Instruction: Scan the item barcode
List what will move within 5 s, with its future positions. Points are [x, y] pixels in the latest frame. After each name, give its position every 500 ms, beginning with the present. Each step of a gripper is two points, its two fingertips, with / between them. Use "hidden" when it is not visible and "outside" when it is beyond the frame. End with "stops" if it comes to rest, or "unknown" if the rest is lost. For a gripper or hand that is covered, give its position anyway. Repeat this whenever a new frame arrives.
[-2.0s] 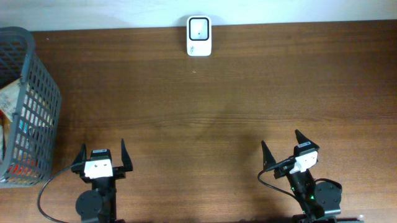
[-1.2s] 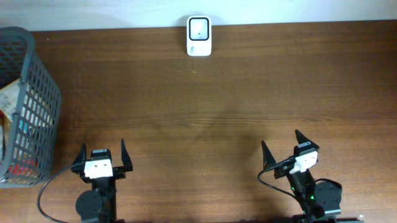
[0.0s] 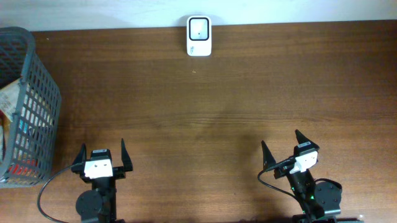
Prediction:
white and blue snack bag: [9, 102] [9, 102] [9, 102] [9, 102] hidden [9, 102] [9, 102] [9, 102] [9, 100] [22, 73] [97, 106]
robot's left gripper: [86, 144]/[121, 140] [92, 137]/[127, 137] [91, 92]/[126, 97] [92, 87]/[123, 88] [46, 53]/[88, 48] outside outside [7, 114]/[26, 100] [22, 105]/[22, 105] outside [155, 110]/[155, 110]

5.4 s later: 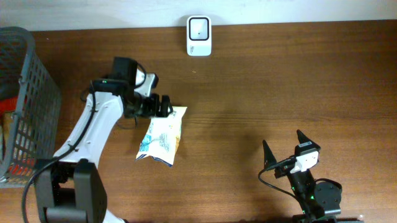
orange spaghetti packet: [11, 139] [11, 139] [11, 139] [11, 135] [11, 121] [10, 108] [15, 57] [43, 47] [150, 88] [165, 106] [165, 107]
grey plastic basket: [20, 107] [20, 107] [20, 107] [20, 107] [20, 107] [20, 107] [29, 107] [33, 108] stops
robot's left gripper: [145, 109]/[171, 108] [46, 45]/[84, 39] outside/[18, 50] outside/[20, 116] [13, 145]/[37, 132] [19, 131]/[20, 131] [12, 51]/[13, 51] [24, 30]/[25, 30] [157, 88]/[158, 88] [149, 83]/[170, 84] [103, 74]/[126, 72]

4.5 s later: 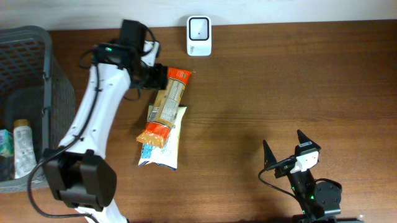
white tube with tan cap: [24, 149] [24, 149] [24, 149] [12, 149] [6, 149] [5, 148] [4, 148] [1, 149] hidden [145, 107] [145, 107]
grey plastic basket: [34, 108] [34, 108] [34, 108] [25, 108] [19, 109] stops
robot's left gripper: [146, 81]/[167, 82] [99, 74]/[123, 71] [111, 99]/[133, 97] [59, 99]/[83, 98] outside/[29, 53] outside/[8, 140] [2, 159]/[23, 152] [4, 162]/[6, 162] outside [137, 110]/[139, 110] [1, 38]/[47, 28]

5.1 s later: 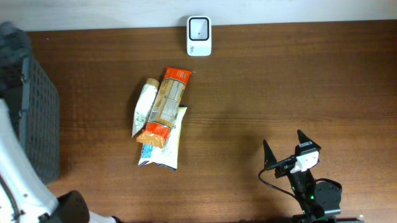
white and blue snack bag: [163, 137] [163, 137] [163, 137] [163, 137] [163, 137] [178, 136] [202, 136] stops
orange spaghetti packet: [165, 107] [165, 107] [165, 107] [165, 107] [165, 107] [175, 107] [189, 106] stops
white tube with tan cap: [145, 107] [145, 107] [145, 107] [145, 107] [145, 107] [156, 110] [172, 115] stops
small teal tissue pack: hidden hidden hidden hidden [88, 70] [139, 111] [148, 115] stops
robot's left gripper: outside/[7, 40] outside/[0, 131] outside/[8, 141] outside [95, 84]/[100, 83] [139, 115]/[144, 115] [109, 85]/[139, 86] [44, 90]/[79, 84] stops
robot's right gripper: [265, 140]/[296, 131] [265, 140]/[296, 131] [265, 140]/[296, 131] [265, 140]/[296, 131] [265, 140]/[297, 131] [265, 140]/[297, 131] [265, 140]/[297, 131] [265, 140]/[297, 131] [265, 140]/[297, 131] [266, 140]/[297, 131] [266, 126]/[297, 116]

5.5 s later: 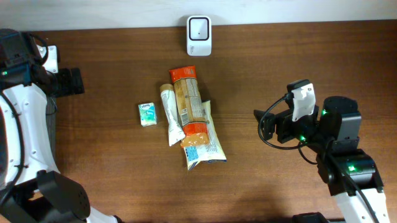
orange spaghetti packet: [189, 106] [189, 106] [189, 106] [189, 106] [189, 106] [189, 106] [190, 104] [198, 92] [209, 65] [198, 45] [179, 13]
robot's right gripper: [255, 112]/[284, 100] [257, 95]/[286, 86] [256, 82]/[285, 76] [220, 93]/[240, 86] [218, 94]/[239, 86] [188, 98]/[206, 91] [185, 99]/[189, 99] [197, 75]/[198, 75] [221, 48]/[221, 48] [193, 47]/[193, 46] [176, 23]/[176, 23]

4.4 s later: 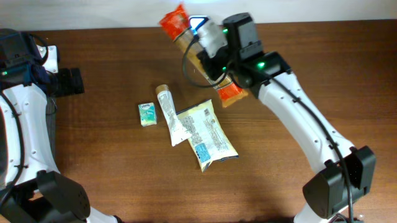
white and blue snack bag: [207, 135] [207, 135] [207, 135] [207, 135] [207, 135] [207, 135] [207, 135] [214, 125] [218, 115] stops
orange spaghetti packet: [203, 56] [179, 12] [177, 19] [178, 31] [284, 70] [310, 121] stops
robot's right gripper: [202, 53]/[202, 53] [177, 16]/[177, 16] [173, 21]/[173, 20] [174, 31]/[174, 31] [278, 60]/[278, 60] [275, 81]/[297, 88] [178, 148]/[188, 143] [210, 136]/[225, 137] [244, 110]/[264, 114] [227, 111]/[240, 113] [234, 113]/[234, 113]

